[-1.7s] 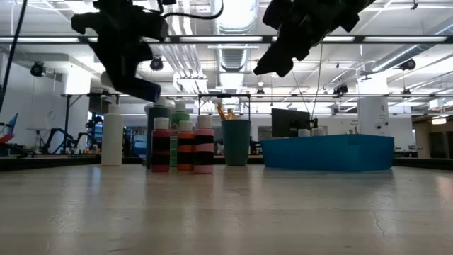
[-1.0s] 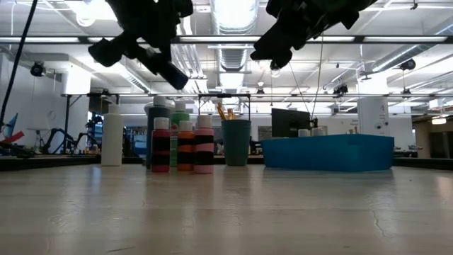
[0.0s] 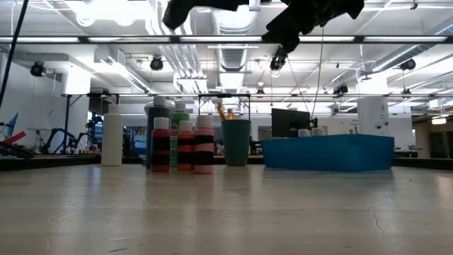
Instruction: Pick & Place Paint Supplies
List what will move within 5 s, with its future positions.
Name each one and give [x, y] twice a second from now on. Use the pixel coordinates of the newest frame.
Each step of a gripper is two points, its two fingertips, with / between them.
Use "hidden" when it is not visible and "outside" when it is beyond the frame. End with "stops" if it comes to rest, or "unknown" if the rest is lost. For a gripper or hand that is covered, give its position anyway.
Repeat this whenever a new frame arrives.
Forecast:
small dark blue paint bottle: [180, 6] [164, 4] [148, 3] [148, 7] [174, 22] [199, 37] [211, 47] [214, 48] [216, 46] [217, 45] [232, 46]
robot's left gripper: outside/[235, 8] outside outside outside [207, 40]/[210, 33] [202, 51]/[203, 44] [207, 59]/[209, 54] [209, 58]/[211, 53] [212, 55]/[214, 50] [212, 55]/[214, 50] [210, 52]/[212, 45]
robot's right gripper: [267, 28]/[263, 37] [271, 29]/[264, 38] [256, 2]/[251, 9] outside [262, 15]/[255, 25] [253, 33]/[247, 41] [234, 39]/[227, 49] [226, 35]/[220, 45] [223, 37]/[219, 44] [222, 40]/[219, 44] [231, 36]/[228, 40]

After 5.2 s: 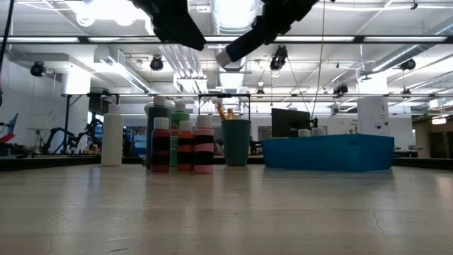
small dark blue paint bottle: [241, 46] hidden hidden hidden hidden hidden hidden hidden hidden [255, 16] [253, 25]
robot's left gripper: [201, 50]/[204, 44] [215, 28]/[220, 18] outside outside outside outside outside outside outside [258, 9]/[261, 2] [256, 22]/[260, 16]
robot's right gripper: [244, 42]/[242, 46] outside/[261, 3] outside outside outside outside outside outside outside outside outside

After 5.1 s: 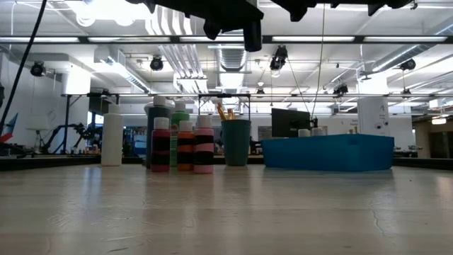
small dark blue paint bottle: [252, 27] [250, 30] [251, 30] [251, 32] [264, 37] [277, 43] [310, 74] [335, 105] [341, 124] [339, 133] [336, 139]
robot's left gripper: [256, 23]/[260, 16] [255, 26]/[258, 20] [254, 27]/[258, 21] [254, 27]/[258, 21] [253, 30]/[258, 23] [236, 33]/[241, 29] [214, 39]/[219, 35] [193, 41]/[198, 38] [189, 44]/[195, 43] stops
robot's right gripper: outside outside/[242, 11] [241, 0]/[241, 8] [241, 3]/[241, 9] [243, 5]/[243, 10] [261, 15]/[263, 20] [300, 58]/[305, 60] [329, 89]/[335, 89] [328, 107]/[334, 107] [328, 113]/[334, 114] [322, 119]/[328, 120]

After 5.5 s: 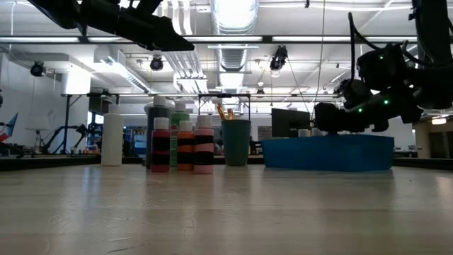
robot's left gripper: [187, 48]/[193, 48] [187, 48]/[193, 48] [187, 48]/[193, 48] [187, 48]/[193, 48] [187, 48]/[193, 48] [187, 48]/[193, 48] [188, 48]/[193, 48] [186, 42]/[188, 38] [170, 29]/[170, 22] [162, 33]/[162, 27] [149, 41]/[154, 38]
robot's right gripper: [324, 127]/[330, 128] [324, 130]/[331, 130] [323, 129]/[332, 130] [323, 129]/[331, 130] [320, 129]/[333, 130] [318, 124]/[333, 125] [311, 70]/[321, 75] [285, 8]/[285, 15] outside outside outside

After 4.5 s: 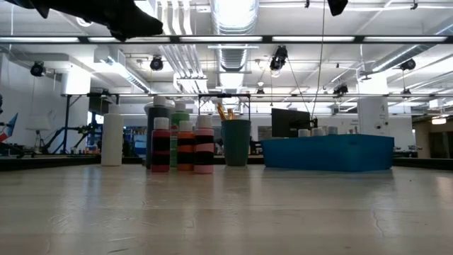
robot's left gripper: [162, 33]/[162, 27] [149, 41]/[154, 38] [138, 60]/[139, 56] [156, 93]/[150, 89] [158, 97]/[148, 94] [163, 109]/[153, 106] [164, 115]/[155, 113] [153, 109]/[150, 106] [135, 140]/[135, 140] [141, 140]/[143, 142] [148, 144]/[149, 146]
robot's right gripper: outside outside [299, 0]/[299, 0] [295, 6]/[295, 6] [295, 7]/[295, 7] [294, 13]/[294, 13] [294, 13]/[294, 13] [296, 18]/[296, 18] [297, 22]/[297, 22] [295, 19]/[295, 19] [294, 15]/[294, 16]

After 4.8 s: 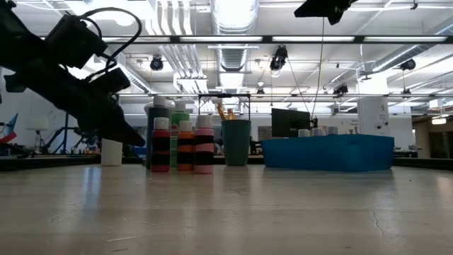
small red paint bottle: [161, 145] [161, 145] [163, 145] [165, 145] [164, 145] [171, 118] [185, 74] [216, 64] [222, 59] [227, 53] [227, 52]
robot's left gripper: [142, 143]/[144, 144] [153, 147]/[155, 149] [167, 147]/[170, 150] [172, 150]/[175, 153] [170, 151]/[173, 153] [171, 131]/[172, 131] [192, 82]/[193, 81] [222, 71]/[223, 69] [225, 68]/[225, 67] [229, 64]/[230, 62] [232, 61]/[232, 59]
robot's right gripper: [294, 15]/[294, 16] [294, 15]/[294, 15] [293, 13]/[293, 13] [293, 14]/[293, 14] [293, 13]/[293, 13] [292, 13]/[292, 13] [275, 4]/[273, 11] [255, 16]/[253, 25] [242, 26]/[240, 34] [237, 26]/[234, 34] [234, 34]/[232, 40]

